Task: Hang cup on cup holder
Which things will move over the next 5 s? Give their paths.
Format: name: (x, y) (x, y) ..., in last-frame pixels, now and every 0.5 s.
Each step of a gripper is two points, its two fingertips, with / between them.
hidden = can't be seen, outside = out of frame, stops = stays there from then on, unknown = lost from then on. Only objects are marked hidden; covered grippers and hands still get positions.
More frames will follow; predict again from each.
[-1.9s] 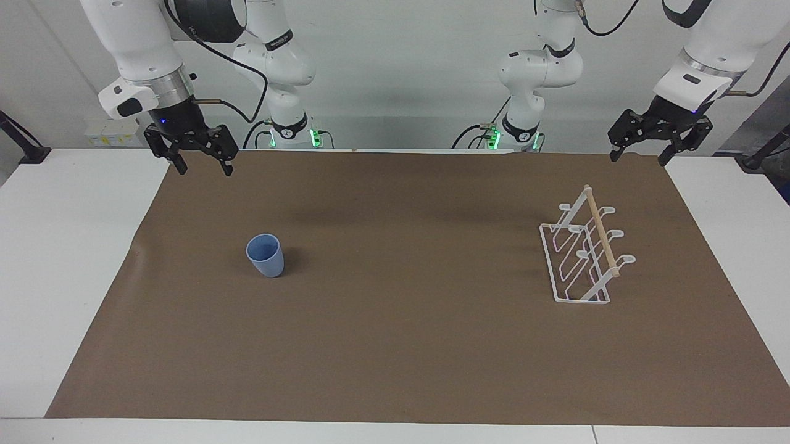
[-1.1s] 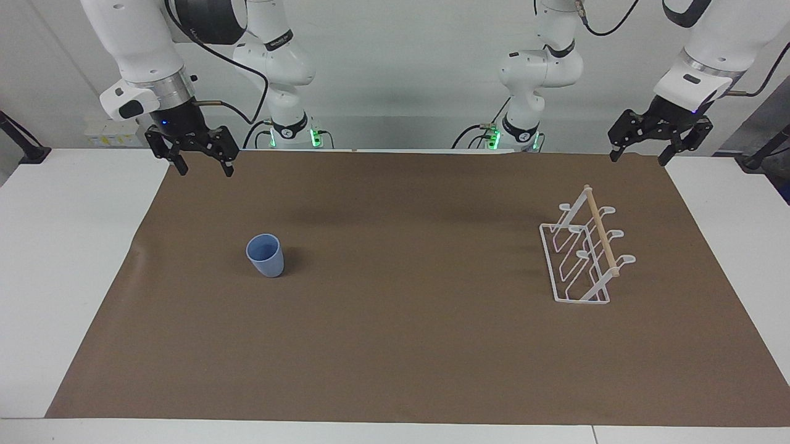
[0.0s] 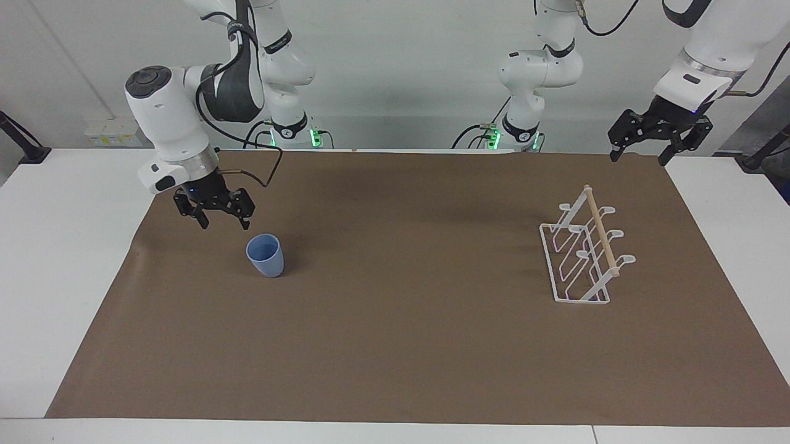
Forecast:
blue plastic cup: (265, 255) (265, 255) (265, 255) (265, 255) (265, 255) (264, 254) (262, 252) (260, 250) (253, 236) (242, 202) (250, 182)
robot's right gripper: (208, 226)/(246, 227) (212, 242)/(249, 242) (219, 242)/(255, 242) (224, 244)/(259, 244) (226, 245)/(260, 245) (230, 247)/(258, 247) (245, 248)/(248, 248) (245, 248)/(247, 248) (237, 236)/(239, 236) (218, 185)/(221, 185) (229, 176)/(231, 176)

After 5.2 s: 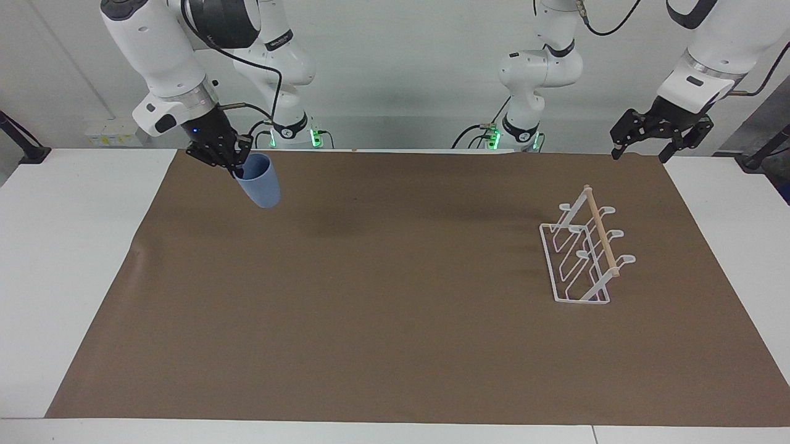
blue plastic cup: (258, 180) (331, 178) (399, 182) (436, 179) (480, 153) (494, 150) (505, 158) (508, 165) stops
robot's left gripper: (617, 155)/(661, 158) (614, 155)/(658, 157) (599, 154)/(644, 159) (586, 149)/(631, 163) (594, 152)/(632, 178) (578, 147)/(602, 179) (533, 139)/(547, 171) (520, 147)/(536, 177) (510, 150)/(528, 181) (500, 162)/(514, 189) (501, 162)/(515, 188)
robot's right gripper: (253, 175)/(255, 174) (315, 173)/(317, 173) (382, 177)/(384, 177) (421, 168)/(422, 169) (473, 138)/(474, 139) (486, 144)/(487, 145) (498, 149)/(499, 150) (494, 154)/(496, 155) stops

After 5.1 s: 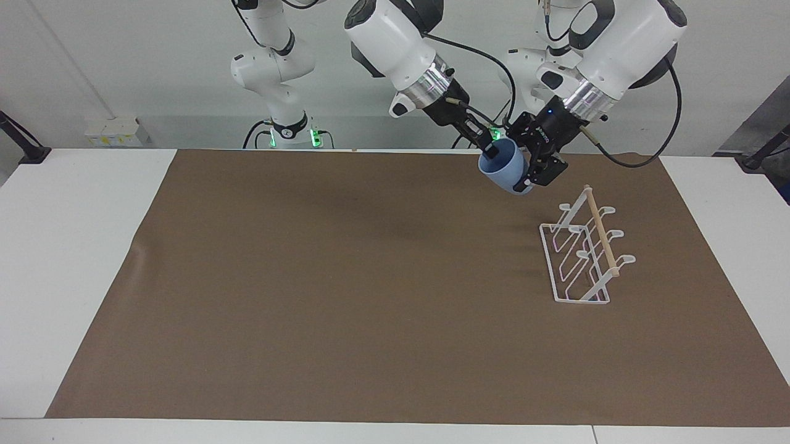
blue plastic cup: (506, 166) (524, 173) (567, 183) (612, 195) (635, 212) (623, 231) (612, 234) (613, 234) (581, 254) (572, 262) (571, 265)
robot's left gripper: (503, 162)/(518, 189) (517, 169)/(532, 194) (572, 182)/(590, 205) (617, 183)/(637, 204) (634, 207)/(645, 230) (636, 219)/(641, 243) (617, 222)/(625, 244) (620, 222)/(628, 243) (619, 220)/(628, 244) (619, 217)/(629, 242) (608, 189)/(638, 208)
robot's right gripper: (493, 155)/(496, 156) (488, 152)/(497, 159) (474, 163)/(485, 167) (424, 178)/(441, 176) (352, 174)/(372, 172) (300, 170)/(321, 168) (260, 166)/(286, 165) (237, 170)/(273, 169) (234, 178)/(278, 177) stops

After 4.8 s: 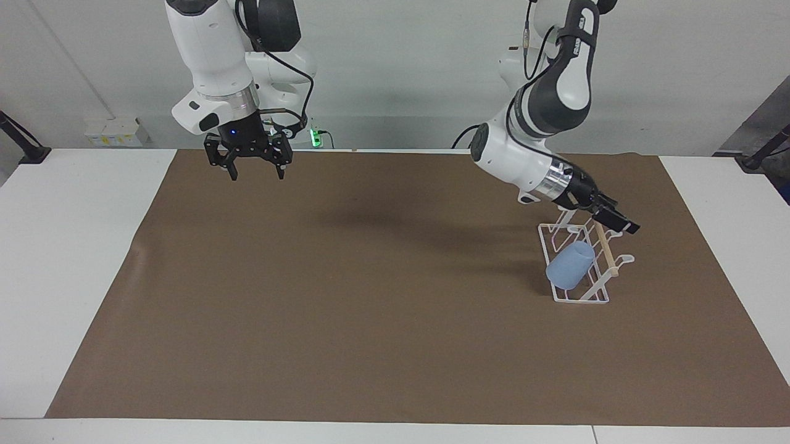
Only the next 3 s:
robot's left gripper: (616, 206)/(637, 227) (606, 178)/(645, 196) (613, 159)/(661, 167) (609, 149)/(658, 158) (610, 150)/(658, 158) (623, 144)/(673, 151) (617, 140)/(664, 146)
robot's right gripper: (237, 178)/(280, 177) (237, 177)/(280, 176) (237, 177)/(280, 176) (237, 177)/(280, 176) (237, 177)/(280, 176) (229, 172)/(274, 172) (223, 164)/(269, 163)

